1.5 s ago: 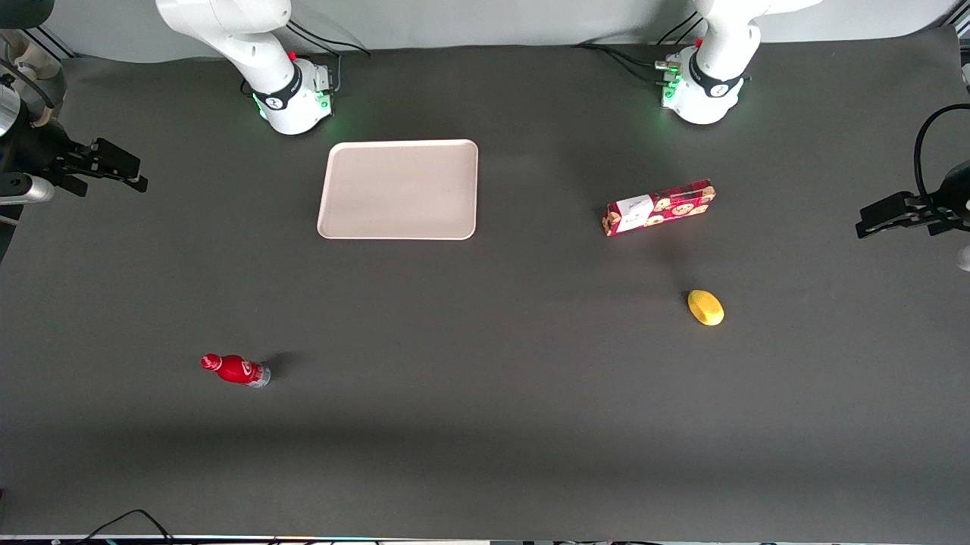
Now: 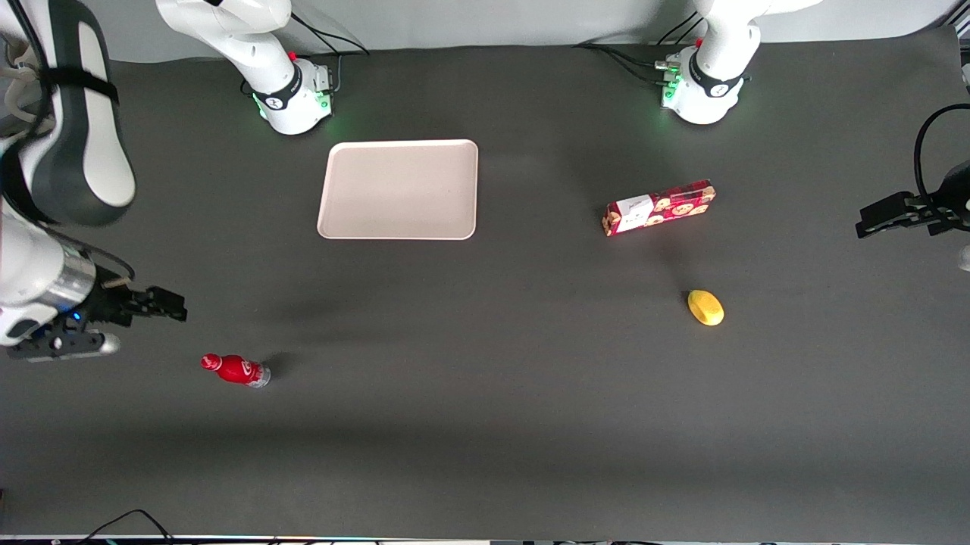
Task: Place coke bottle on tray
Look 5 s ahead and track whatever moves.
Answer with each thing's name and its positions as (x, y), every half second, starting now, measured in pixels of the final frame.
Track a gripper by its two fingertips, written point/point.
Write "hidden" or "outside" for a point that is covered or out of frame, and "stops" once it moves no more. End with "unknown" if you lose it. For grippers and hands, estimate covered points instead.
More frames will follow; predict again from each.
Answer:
red coke bottle: (238, 369) (238, 369) (238, 369) (238, 369) (238, 369) (232, 357) (222, 277) (302, 206) (317, 201) (332, 195) (336, 194)
left gripper: (183, 300)/(185, 318) (210, 324)/(211, 341) (236, 347)/(236, 363) (232, 347)/(232, 363) (227, 347)/(228, 363) (219, 335)/(221, 351) (205, 247)/(208, 267) (300, 177)/(296, 194) (321, 174)/(315, 190) (342, 171)/(334, 187) (352, 171)/(341, 188)

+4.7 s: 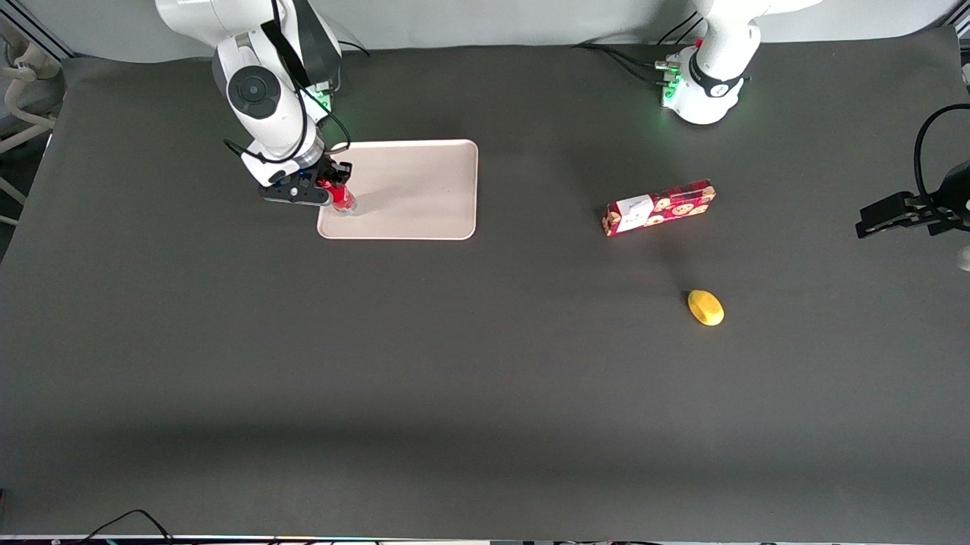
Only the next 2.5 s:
left gripper: (349, 170)/(339, 186) (354, 171)/(341, 189) (359, 173)/(342, 191) (339, 176)/(335, 197) (267, 187)/(269, 211) (162, 204)/(164, 230)

